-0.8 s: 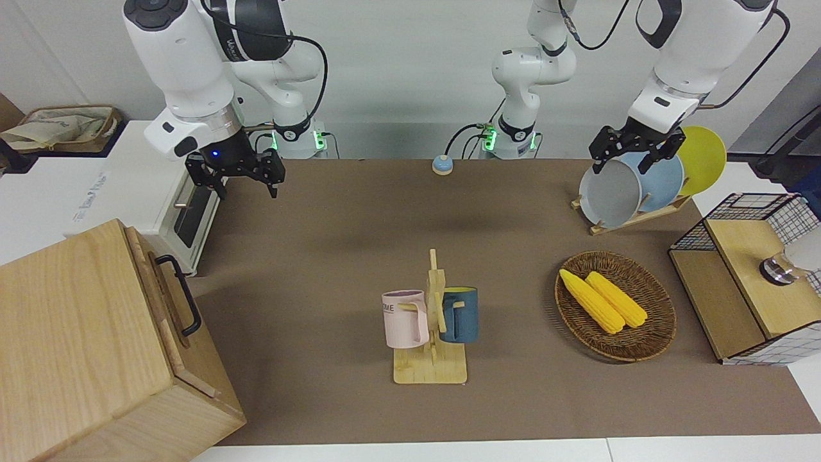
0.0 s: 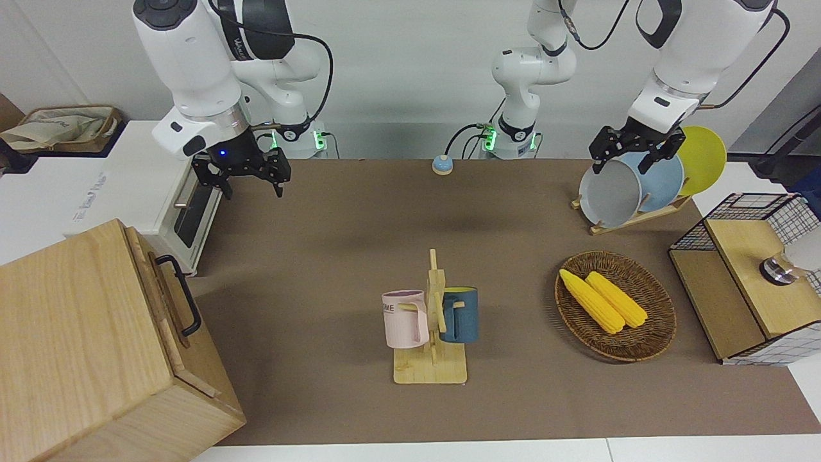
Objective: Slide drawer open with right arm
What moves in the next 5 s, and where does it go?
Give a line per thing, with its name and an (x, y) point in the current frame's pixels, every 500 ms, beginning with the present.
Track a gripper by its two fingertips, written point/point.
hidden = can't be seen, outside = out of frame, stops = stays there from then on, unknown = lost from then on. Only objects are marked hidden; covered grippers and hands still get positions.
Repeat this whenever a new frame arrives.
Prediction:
wooden drawer with black handle: (100, 346) (100, 346) (100, 346) (100, 346) (100, 346) (100, 346) (100, 346) (101, 346) (104, 345) (119, 337) (152, 320)
left gripper: (230, 199)/(280, 196) (231, 197)/(282, 197) (233, 195)/(284, 199) (233, 210)/(278, 217) (233, 236)/(267, 248) (219, 258)/(246, 272) (189, 274)/(215, 290) (169, 287)/(193, 302) (172, 293)/(186, 304) (194, 289)/(202, 298) (237, 273)/(244, 281)

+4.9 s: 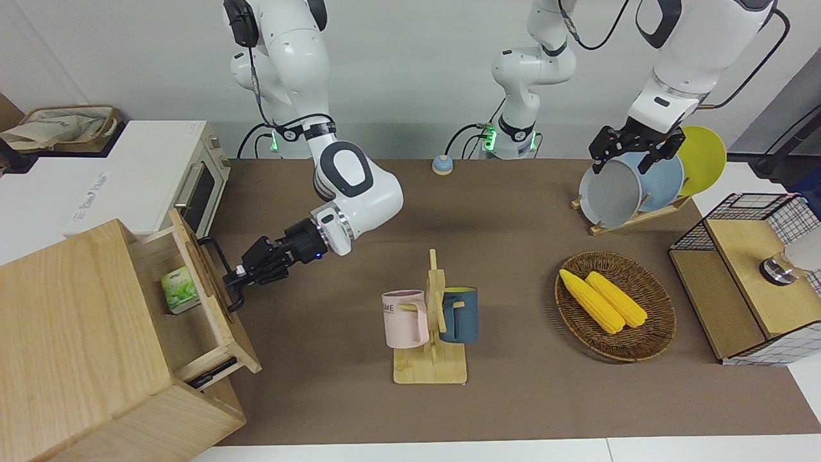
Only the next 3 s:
wooden drawer with black handle: (141, 326) (182, 305) (217, 286) stops
left gripper: (226, 278)/(232, 286) (269, 257)/(275, 266) (307, 237)/(314, 248) (307, 227)/(319, 247) (310, 215)/(329, 238) (313, 202)/(341, 222) (316, 189)/(353, 206)

